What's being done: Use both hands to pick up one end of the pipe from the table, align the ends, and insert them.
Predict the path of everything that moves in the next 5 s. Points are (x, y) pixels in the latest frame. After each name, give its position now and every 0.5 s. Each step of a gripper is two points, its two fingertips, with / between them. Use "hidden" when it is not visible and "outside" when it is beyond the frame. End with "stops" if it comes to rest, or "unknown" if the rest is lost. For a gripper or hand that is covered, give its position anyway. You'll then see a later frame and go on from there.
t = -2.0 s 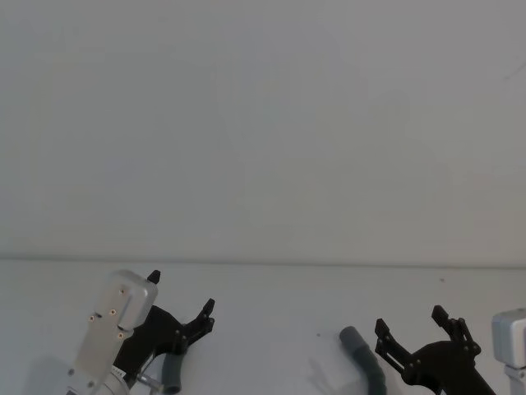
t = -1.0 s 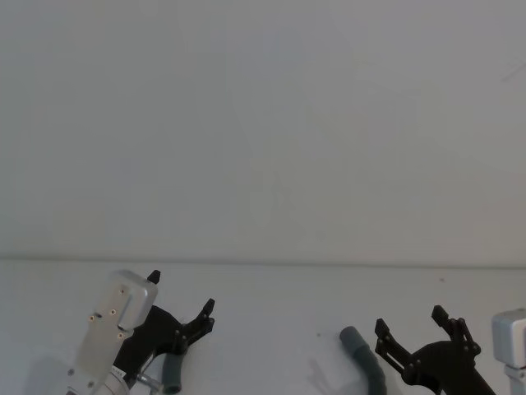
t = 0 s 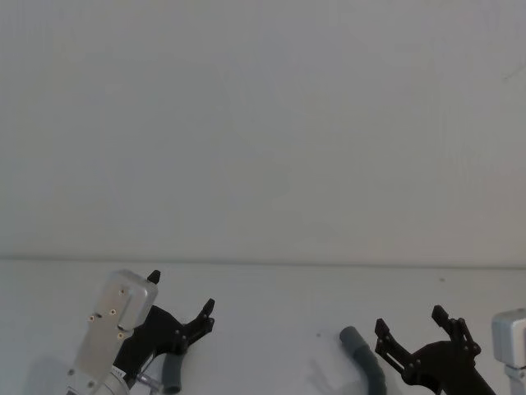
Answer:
robot's left gripper: (161, 273)/(212, 303) (161, 273)/(212, 303) (161, 273)/(212, 303) (160, 279)/(211, 307) (150, 305)/(203, 329) (134, 315)/(188, 335) (130, 315)/(185, 331) (131, 324)/(186, 337) (137, 319)/(190, 334) (144, 325)/(196, 338) (152, 325)/(202, 339)

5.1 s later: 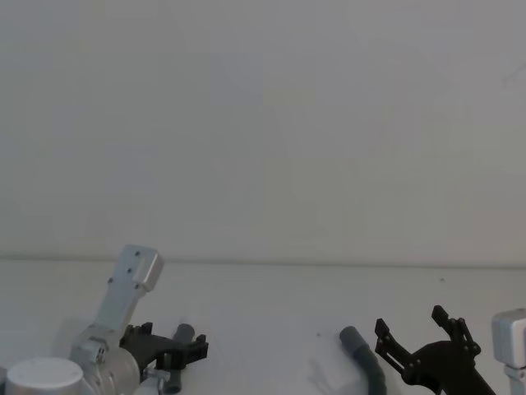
robot's left gripper: (153, 326)/(203, 340) (156, 329)/(206, 343) (159, 332)/(208, 348) (158, 330)/(208, 347) (157, 332)/(207, 347) (149, 334)/(200, 350) (151, 334)/(202, 348) (150, 337)/(201, 350) (151, 340)/(202, 353) (151, 343)/(202, 354) (152, 345)/(203, 354)

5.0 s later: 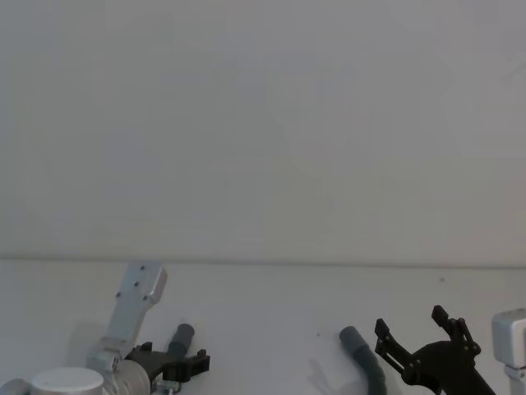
robot's left gripper: (152, 345)/(203, 354) (152, 346)/(203, 355) (152, 346)/(203, 355) (158, 348)/(200, 355) (170, 351)/(188, 354) stops
robot's right gripper: (377, 323)/(432, 308) (377, 323)/(432, 308) (377, 323)/(432, 308) (377, 323)/(432, 308) (377, 323)/(432, 308) (377, 321)/(432, 306) (374, 317)/(426, 300) (372, 323)/(421, 304) (369, 344)/(418, 324) (361, 358)/(411, 336) (354, 363)/(403, 342)

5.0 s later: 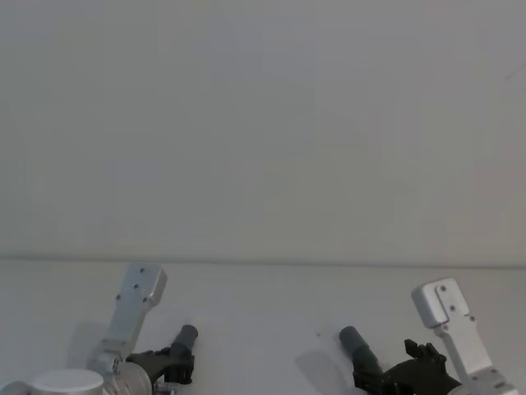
gray hose with white connector: (178, 355) (178, 355) (178, 355) (178, 355) (178, 355) (178, 355) (178, 355) (178, 355) (178, 355) (182, 349) (189, 318)
robot's left gripper: (171, 351)/(187, 354) (171, 351)/(187, 354) (171, 351)/(187, 354) (171, 351)/(187, 354) (171, 351)/(187, 354) (171, 351)/(187, 354) (171, 351)/(187, 354) (171, 351)/(187, 354) (171, 351)/(187, 354) (175, 347)/(190, 351) (183, 313)/(198, 320)
robot's right gripper: (354, 363)/(403, 342) (345, 365)/(394, 344) (341, 367)/(390, 347) (341, 369)/(390, 350) (341, 371)/(390, 352) (341, 375)/(390, 356) (343, 371)/(382, 356) (354, 367)/(371, 361) (361, 365)/(365, 363) (362, 365)/(365, 364) (359, 361)/(362, 360)

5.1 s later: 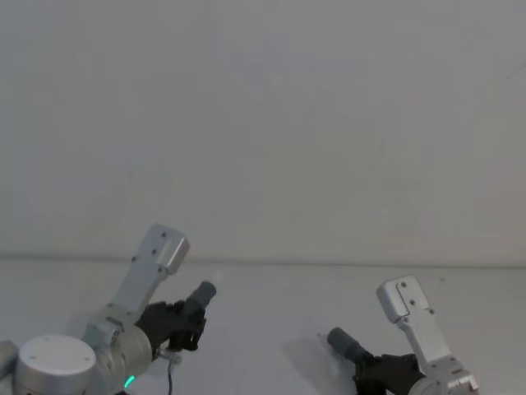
gray hose with white connector: (191, 311) (202, 280) (208, 268) (213, 268) (214, 282) (219, 298) (237, 317) (247, 326) (253, 333) (260, 345) (256, 355)
gray hose with open socket: (362, 362) (347, 344) (333, 337) (327, 340) (331, 351) (337, 360) (355, 355) (372, 356) (381, 364) (388, 371) (387, 378)
robot's left gripper: (185, 307)/(200, 314) (198, 273)/(213, 283) (204, 263)/(218, 274) (209, 265)/(223, 277) (210, 278)/(222, 292) (210, 294)/(221, 309) (231, 314)/(241, 331) (239, 322)/(248, 340) (245, 323)/(254, 342) (252, 338)/(260, 358) (246, 350)/(253, 371)
robot's right gripper: (357, 357)/(360, 356) (343, 341)/(346, 340) (331, 335)/(333, 334) (327, 340)/(328, 338) (330, 353)/(331, 350) (338, 363)/(339, 360) (358, 356)/(360, 353) (376, 357)/(377, 354) (387, 377)/(388, 373) (393, 379)/(395, 376) (393, 384)/(394, 381)

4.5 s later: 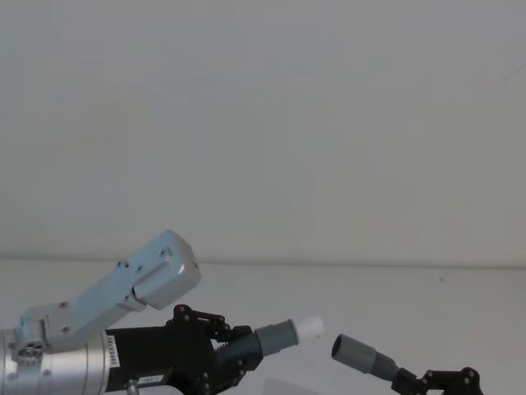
gray hose with white connector: (260, 345) (256, 355) (255, 361) (256, 365) (253, 370) (248, 371) (249, 372) (251, 373) (252, 373) (254, 372) (256, 372)
gray hose with open socket: (388, 371) (387, 378) (386, 383) (384, 387) stops
robot's left gripper: (252, 338)/(260, 358) (246, 350)/(253, 371) (247, 355)/(254, 376) (247, 360)/(253, 380) (245, 366)/(250, 386) (240, 365)/(245, 385) (243, 369)/(247, 389) (244, 369)/(249, 388) (246, 367)/(249, 386) stops
robot's right gripper: (393, 379)/(395, 376) (393, 384)/(394, 381) (391, 393)/(392, 390) outside/(391, 393) stops

